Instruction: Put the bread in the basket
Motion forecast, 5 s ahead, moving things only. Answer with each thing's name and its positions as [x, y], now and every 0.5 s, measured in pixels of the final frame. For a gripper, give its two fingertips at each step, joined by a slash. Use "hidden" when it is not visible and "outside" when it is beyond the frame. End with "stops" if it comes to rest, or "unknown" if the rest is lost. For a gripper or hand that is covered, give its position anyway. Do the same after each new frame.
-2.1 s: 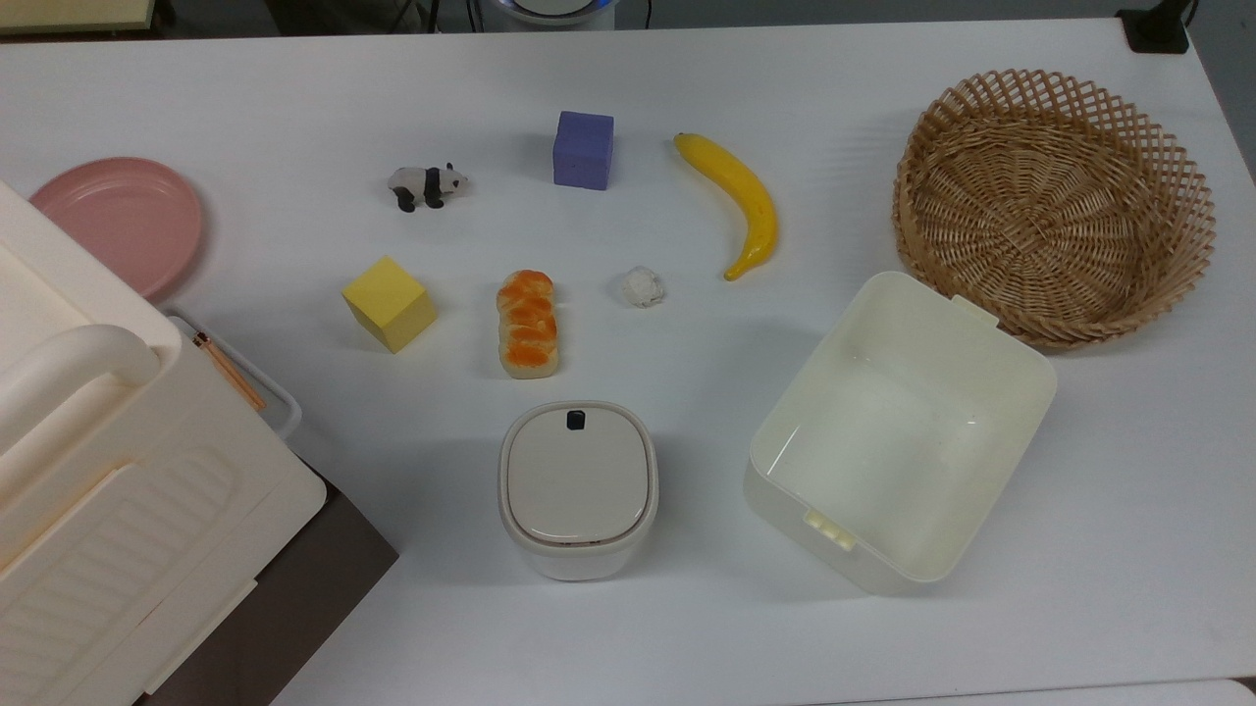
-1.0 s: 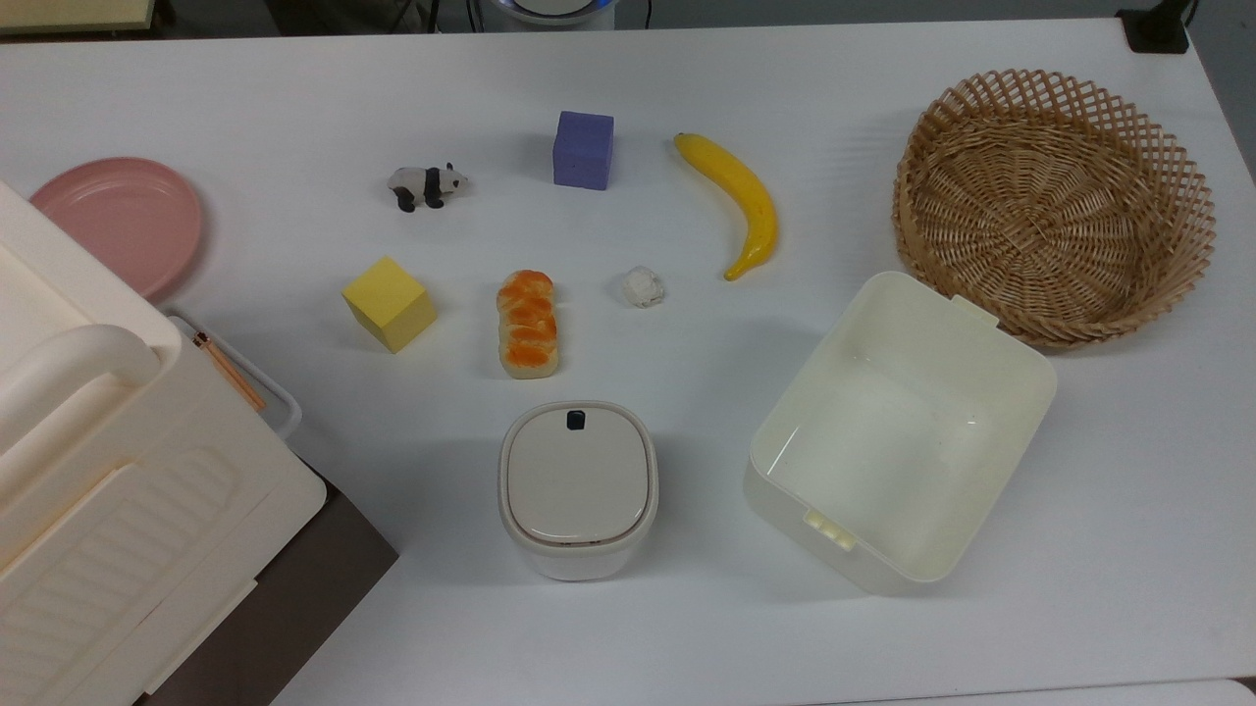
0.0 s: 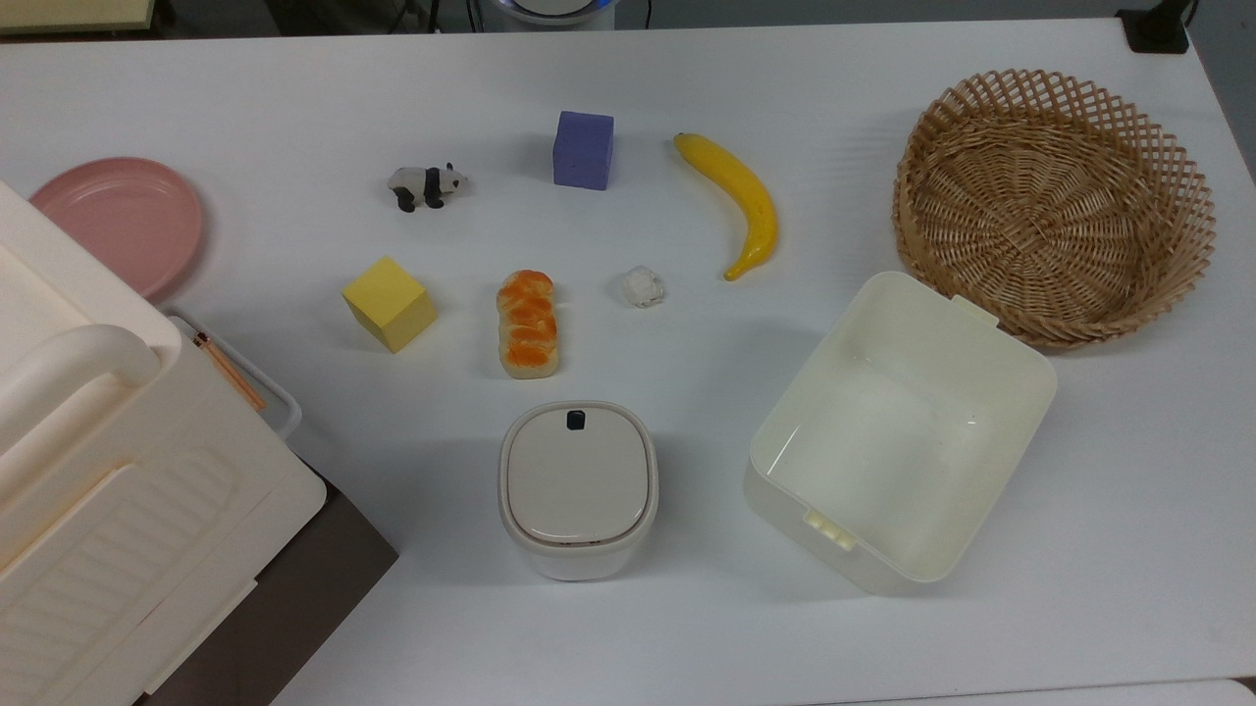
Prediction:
bread loaf: [528, 324] [528, 324] [528, 324] [528, 324] [528, 324] [528, 324] [528, 324] [529, 324] [530, 326] [528, 324] [564, 295]
gripper: outside/[410, 2] [299, 5]/[413, 14] [313, 27]/[426, 34] [347, 47]/[459, 50] [406, 68]/[514, 63] [526, 123]/[624, 112] [455, 198]/[550, 195] [459, 294]/[545, 291] [519, 324]/[597, 319] [511, 327]/[544, 326] [538, 295]/[550, 294]

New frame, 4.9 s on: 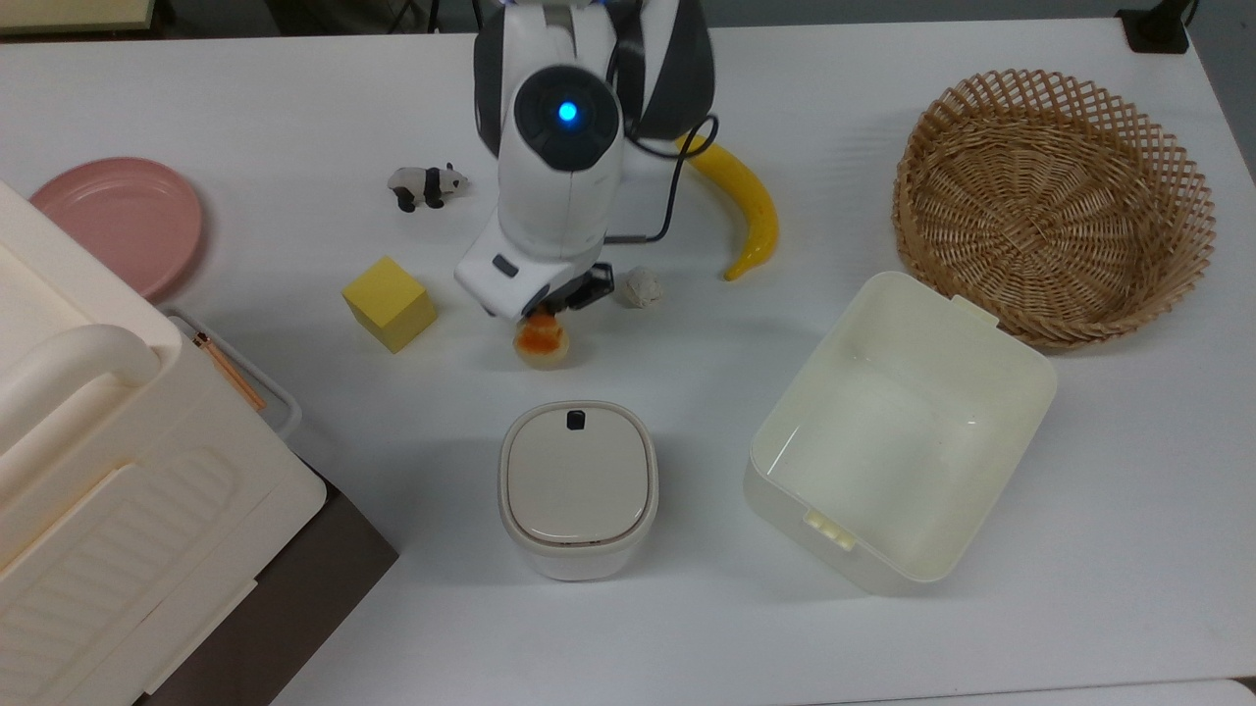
bread loaf: [540, 314] [651, 227] [830, 164] [889, 179] [806, 288] [783, 286] stops
gripper: [533, 311]/[546, 310] [621, 224]/[634, 223] [860, 155]/[874, 154] [910, 138]/[941, 135] [914, 116]/[999, 109] [865, 144]/[953, 138] [708, 219]/[783, 185] [715, 254]/[772, 210] [736, 266]/[783, 225] [746, 260]/[761, 247] [745, 258]/[756, 250]

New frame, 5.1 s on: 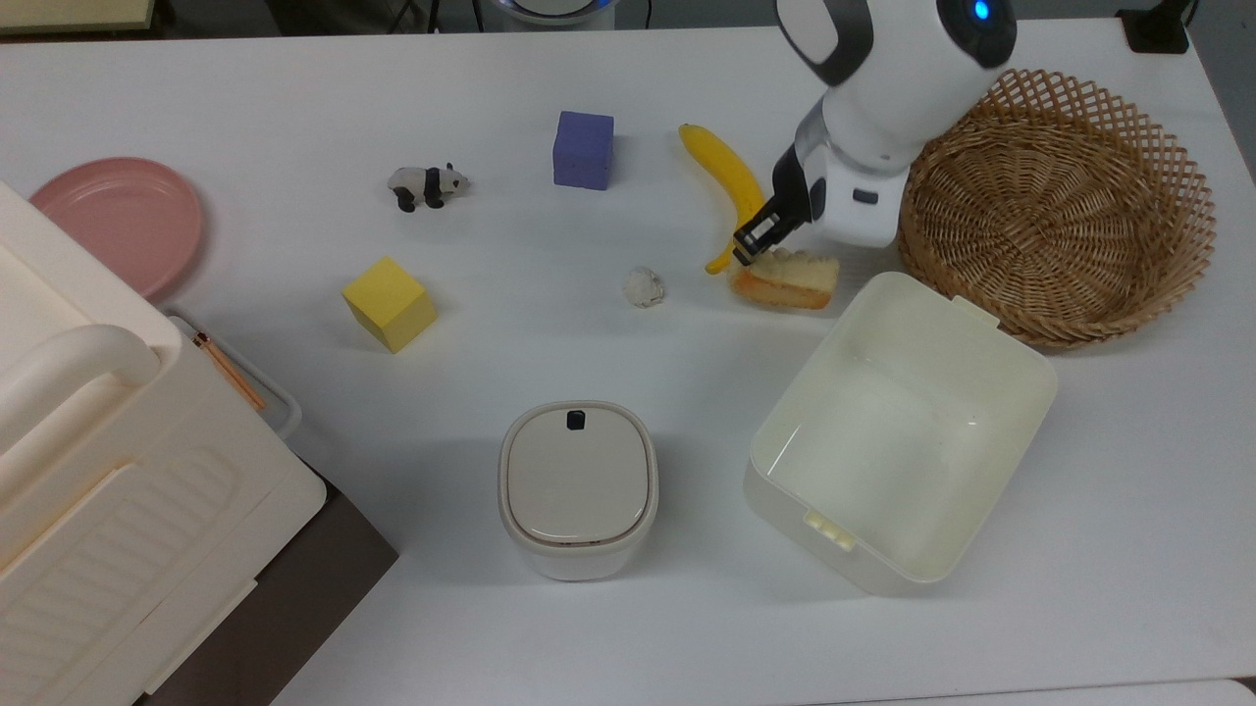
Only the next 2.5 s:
bread loaf: [785, 278] [830, 187] [983, 134] [1045, 260] [1037, 267] [1034, 269]
gripper: [745, 255]/[755, 247] [774, 162]/[787, 154] [940, 88]/[955, 80] [943, 110]/[1009, 90] [795, 96]/[891, 89] [555, 29]/[668, 29]

